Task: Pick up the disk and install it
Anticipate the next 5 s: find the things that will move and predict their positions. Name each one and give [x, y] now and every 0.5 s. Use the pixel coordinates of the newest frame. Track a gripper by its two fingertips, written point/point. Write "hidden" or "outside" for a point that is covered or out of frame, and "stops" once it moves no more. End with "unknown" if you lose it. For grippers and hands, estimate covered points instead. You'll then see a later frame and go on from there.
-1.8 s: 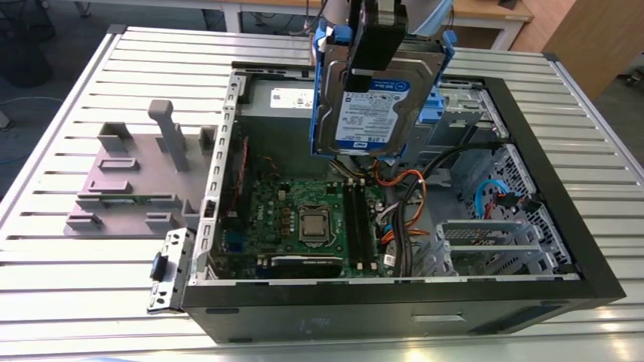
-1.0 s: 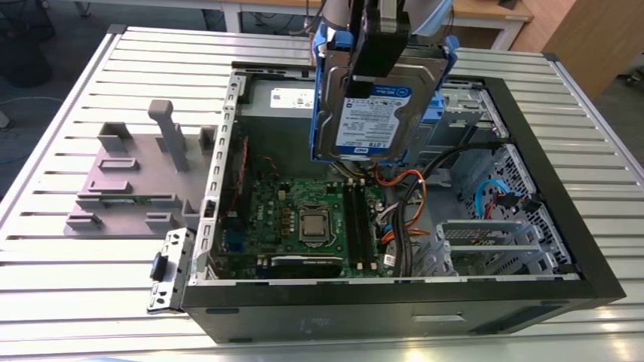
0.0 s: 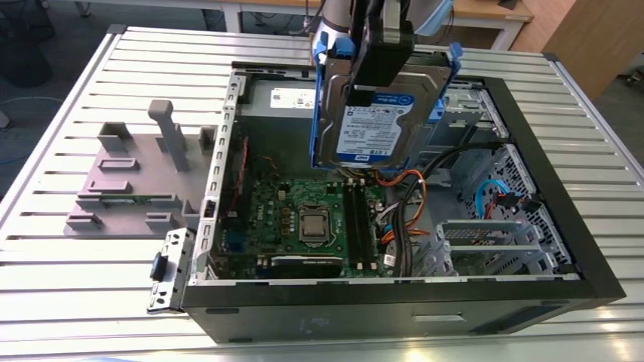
hard disk in blue caddy: [381, 107] [382, 111] [384, 114] [384, 116] [385, 118] [386, 119] [386, 120] [387, 122] stops
gripper: [357, 82]/[358, 103] [357, 86]/[358, 107] [357, 89]/[359, 110] [358, 91]/[359, 112] [359, 93]/[360, 114] [360, 94]/[361, 115] [360, 95]/[362, 116] [361, 96]/[362, 118] stops

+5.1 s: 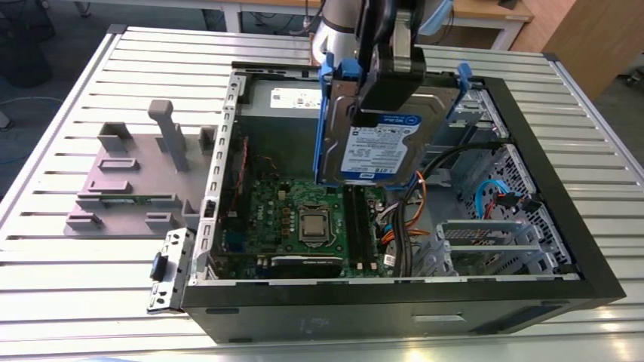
hard disk in blue caddy: [387, 126] [388, 127] [388, 129] [389, 130] [390, 132] [390, 134] [390, 136] [391, 138] [391, 140] stops
gripper: [362, 101]/[363, 123] [362, 102]/[364, 124] [363, 104]/[364, 126] [363, 106]/[364, 127] [363, 107]/[365, 129] [363, 109]/[365, 131] [364, 111]/[365, 133] [364, 113]/[365, 136] [364, 115]/[366, 138] stops

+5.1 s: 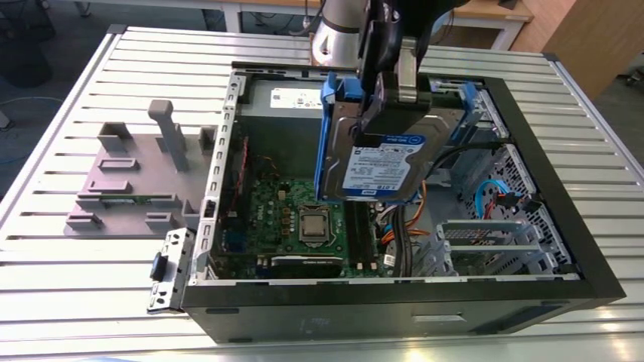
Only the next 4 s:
hard disk in blue caddy: [391, 144] [392, 145] [392, 147] [392, 149] [393, 151] [393, 152] [395, 154] [400, 156] [404, 158]
gripper: [365, 119]/[366, 142] [365, 121]/[366, 144] [365, 122]/[366, 145] [365, 124]/[367, 147] [365, 126]/[367, 149] [366, 128]/[367, 151] [367, 130]/[369, 154] [371, 132]/[373, 155] [379, 133]/[381, 157]

